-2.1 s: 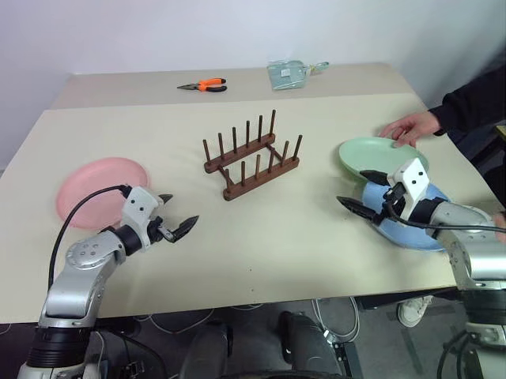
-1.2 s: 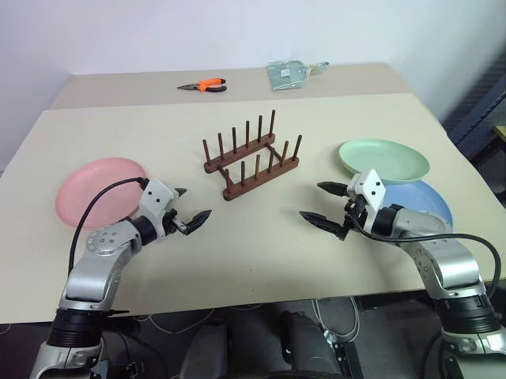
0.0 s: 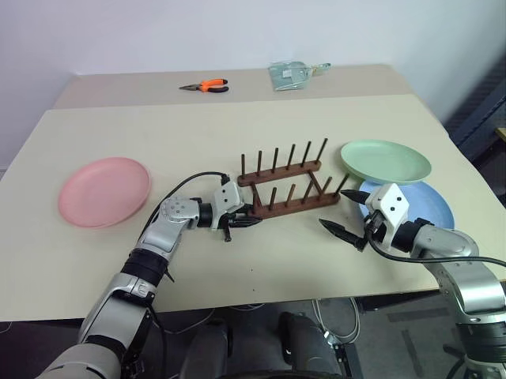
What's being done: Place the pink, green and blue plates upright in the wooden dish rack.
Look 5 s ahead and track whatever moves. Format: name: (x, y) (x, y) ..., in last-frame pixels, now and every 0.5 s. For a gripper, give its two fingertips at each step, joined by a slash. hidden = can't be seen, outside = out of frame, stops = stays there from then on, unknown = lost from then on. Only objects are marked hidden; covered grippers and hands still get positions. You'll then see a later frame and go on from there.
wooden dish rack: (289, 183) (291, 180) (290, 173) (289, 167) stops
pink plate: (103, 193) (103, 193) (104, 194) (104, 194) (100, 197) (104, 194) (124, 176) (214, 104) (266, 93) (314, 82) (340, 94)
left gripper: (254, 207)/(263, 220) (255, 204)/(264, 217) (256, 201)/(265, 211) (256, 198)/(266, 205) (207, 195)/(218, 200) (60, 191)/(69, 195) (102, 185)/(105, 196) (171, 99)/(170, 107) (215, 98)/(215, 106) (232, 156)/(238, 169) (252, 196)/(261, 211)
right gripper: (340, 191)/(319, 219) (336, 190)/(317, 212) (330, 189)/(316, 203) (323, 188)/(315, 194) (306, 189)/(298, 205) (277, 186)/(268, 219) (272, 172)/(264, 207) (272, 128)/(264, 166) (282, 124)/(283, 130) (322, 108)/(319, 112) (342, 112)/(337, 114)

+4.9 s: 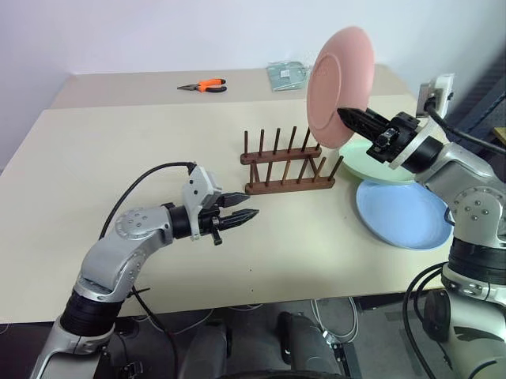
pink plate: (340, 88) (339, 122) (338, 133) (327, 133) (331, 133) (338, 134) (345, 134) (351, 135) (348, 136) (354, 137) (352, 136)
green plate: (384, 162) (384, 162) (387, 163) (377, 157) (440, 51) (384, 75) (328, 99) (299, 135) (294, 136) (300, 136) (298, 136)
blue plate: (404, 213) (404, 213) (406, 215) (398, 208) (401, 208) (402, 209) (403, 210) (404, 210) (400, 208) (408, 207) (477, 38)
left gripper: (251, 196)/(259, 211) (257, 197)/(266, 212) (255, 199)/(265, 214) (258, 204)/(266, 219) (255, 203)/(264, 218) (256, 200)/(265, 215) (257, 197)/(265, 213) (257, 196)/(266, 212) (260, 198)/(269, 213) (264, 199)/(271, 215) (263, 205)/(270, 221)
right gripper: (342, 108)/(337, 110) (342, 127)/(336, 129) (427, 106)/(402, 120) (387, 171)/(381, 183) (421, 92)/(415, 95) (375, 100)/(369, 103) (329, 109)/(323, 111) (315, 111)/(296, 120) (384, 165)/(367, 197) (380, 212)/(368, 226) (449, 54)/(434, 59)

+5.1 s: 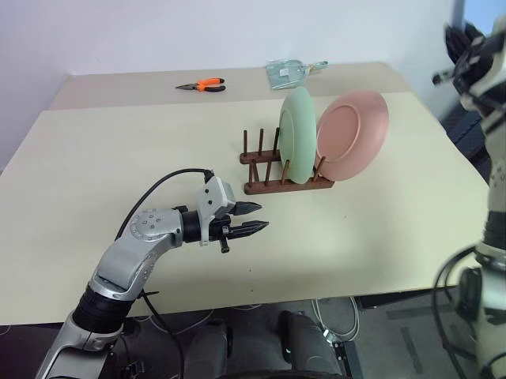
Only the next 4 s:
green plate: (298, 136) (299, 136) (300, 136) (306, 137) (312, 140) (316, 141) (310, 139) (300, 136) (300, 136)
blue plate: (490, 4) (293, 49) (256, 107) (261, 133) (261, 137) stops
right gripper: (463, 23)/(448, 26) (300, 30)/(294, 31) (259, 78)/(253, 80) (279, 76)/(265, 87) (339, 94)/(327, 107) (370, 135)/(367, 140) (342, 142)/(339, 146) (348, 139)/(346, 144) (385, 137)/(383, 143)

